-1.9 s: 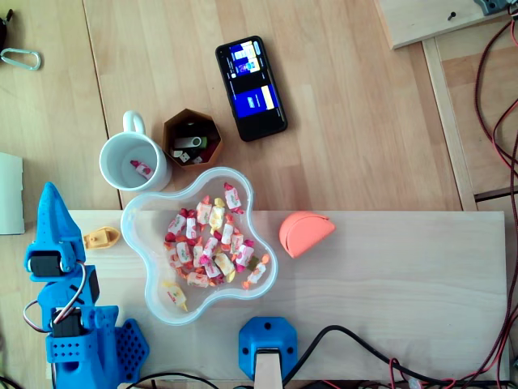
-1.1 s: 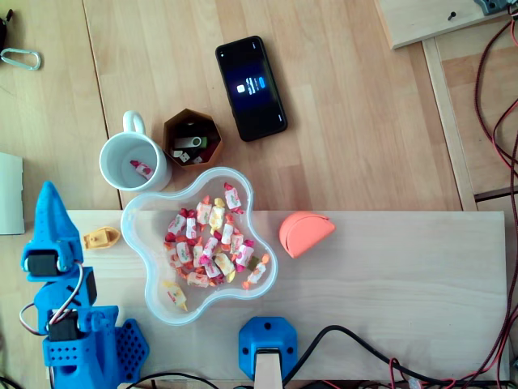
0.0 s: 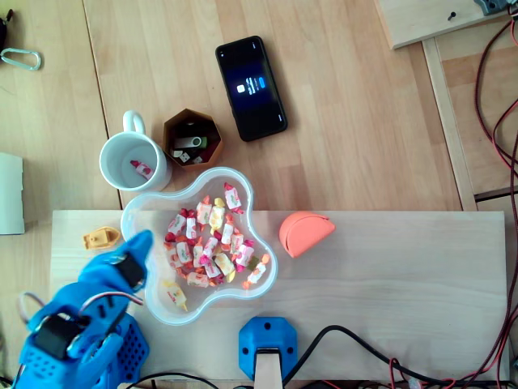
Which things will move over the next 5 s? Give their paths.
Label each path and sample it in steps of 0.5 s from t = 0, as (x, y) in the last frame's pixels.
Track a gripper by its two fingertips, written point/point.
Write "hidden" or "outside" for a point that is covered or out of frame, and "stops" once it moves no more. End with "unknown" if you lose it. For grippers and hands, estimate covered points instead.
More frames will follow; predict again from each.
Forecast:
gripper: (149, 229)/(149, 229) (178, 217)/(178, 217) (206, 236)/(211, 239) (202, 242)/(219, 251) (200, 245)/(216, 255) (203, 245)/(218, 255) (204, 243)/(219, 253) (210, 238)/(226, 247) (211, 237)/(227, 246) (210, 238)/(226, 247) (207, 242)/(223, 250)

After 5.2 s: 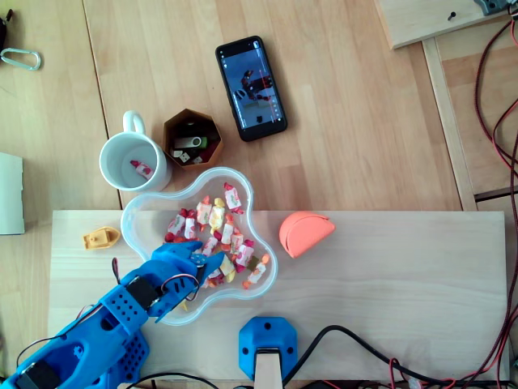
white candy with red wrapper ends: (210, 246) (210, 246) (206, 244) (197, 215) (188, 186) (174, 165) (151, 157) (132, 152) (119, 151) (125, 162) (134, 173)
gripper: (206, 243)/(222, 252) (206, 243)/(219, 250) (205, 243)/(211, 246) (226, 216)/(232, 220) (219, 195)/(225, 198) (165, 159)/(172, 161) (140, 151)/(146, 152) (122, 147)/(129, 149) (117, 150)/(124, 151) (121, 161)/(128, 162) (121, 161)/(141, 163)

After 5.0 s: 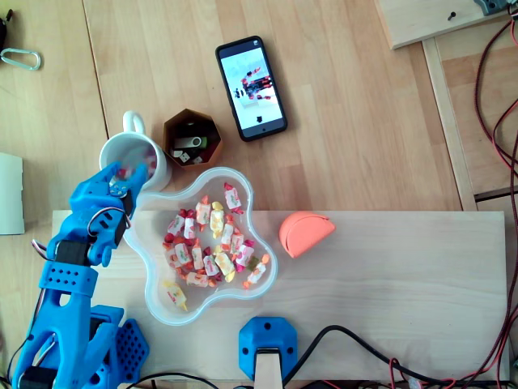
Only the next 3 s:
gripper: (121, 161)/(141, 163) (121, 162)/(154, 166) (54, 158)/(91, 155) (64, 189)/(66, 184) (67, 189)/(53, 184) (71, 188)/(58, 183) (87, 181)/(76, 174)

